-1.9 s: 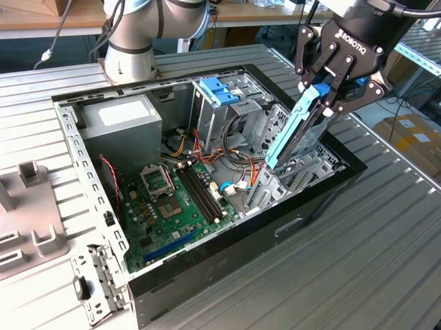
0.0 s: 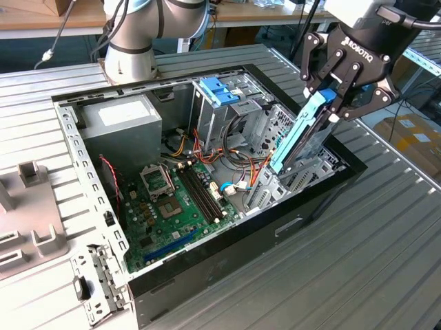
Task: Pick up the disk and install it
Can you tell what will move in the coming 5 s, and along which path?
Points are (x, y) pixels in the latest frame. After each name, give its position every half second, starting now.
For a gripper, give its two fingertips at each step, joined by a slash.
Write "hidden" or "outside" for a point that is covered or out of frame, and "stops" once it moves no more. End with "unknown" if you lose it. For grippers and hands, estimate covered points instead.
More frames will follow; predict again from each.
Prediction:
hard disk in blue caddy: (307, 133) (306, 134) (306, 135) (305, 136) (303, 138) (302, 140) (300, 142) (299, 144) (295, 151) (290, 159) (286, 168)
gripper: (308, 114)/(321, 127) (307, 115)/(320, 128) (307, 116)/(319, 129) (306, 116)/(318, 129) (305, 116)/(317, 129) (303, 118)/(315, 131) (301, 122)/(313, 135) (300, 124)/(312, 137) stops

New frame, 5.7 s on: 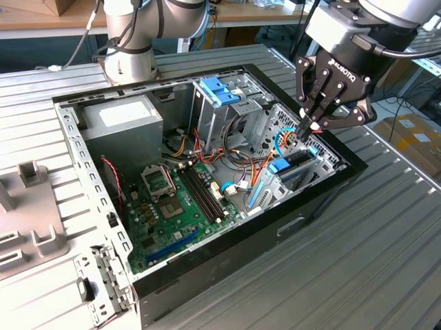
gripper: (302, 130)/(307, 136) (305, 134)/(305, 135) (309, 133)/(309, 133) (312, 132)/(312, 132) (313, 131)/(314, 132) (316, 131)/(316, 131) (323, 128)/(323, 128) (327, 126)/(327, 127) (329, 126)/(329, 126) (328, 123)/(328, 123) (332, 122)/(332, 122)

